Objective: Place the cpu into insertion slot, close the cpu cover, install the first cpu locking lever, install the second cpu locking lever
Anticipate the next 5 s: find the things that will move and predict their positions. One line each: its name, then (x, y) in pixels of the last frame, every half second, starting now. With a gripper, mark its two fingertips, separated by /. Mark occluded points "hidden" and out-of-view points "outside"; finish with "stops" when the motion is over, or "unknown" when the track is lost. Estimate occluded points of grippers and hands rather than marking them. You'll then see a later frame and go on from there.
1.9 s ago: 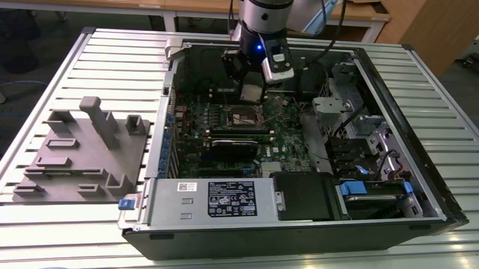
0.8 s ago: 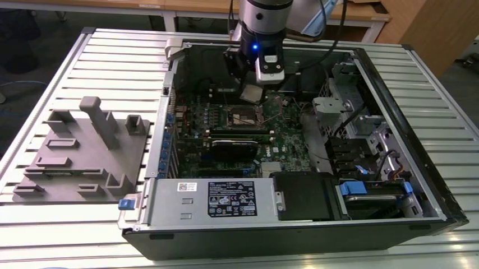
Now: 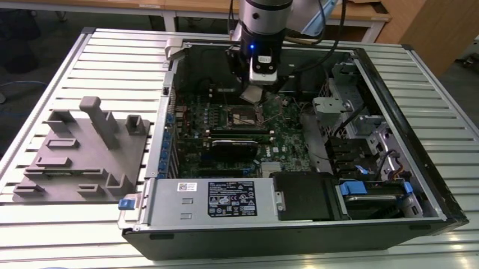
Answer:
gripper: (262, 100)/(245, 92) (262, 101)/(246, 92) (262, 102)/(247, 92) (262, 103)/(248, 92) (262, 104)/(250, 92) (262, 105)/(251, 93) (262, 106)/(252, 93) stops

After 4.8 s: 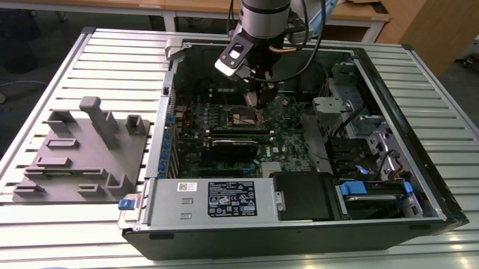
silver square CPU: (253, 98) (253, 98) (253, 99) (253, 99) (253, 99) (252, 99) (251, 100) (250, 102) (249, 103) stops
gripper: (260, 109)/(255, 95) (260, 109)/(255, 95) (260, 109)/(256, 95) (259, 110)/(257, 96) (259, 110)/(257, 96) (257, 110)/(255, 96) (256, 110)/(254, 96) (256, 111)/(254, 97) (254, 112)/(252, 98) (252, 114)/(250, 100) (250, 115)/(249, 101)

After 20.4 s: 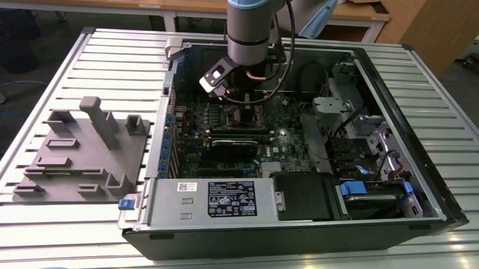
gripper: (244, 126)/(243, 113) (244, 127)/(243, 112) (244, 126)/(243, 111) (245, 124)/(244, 108) (245, 123)/(244, 108) (245, 123)/(244, 108) (245, 121)/(244, 110) (244, 117)/(244, 114) stops

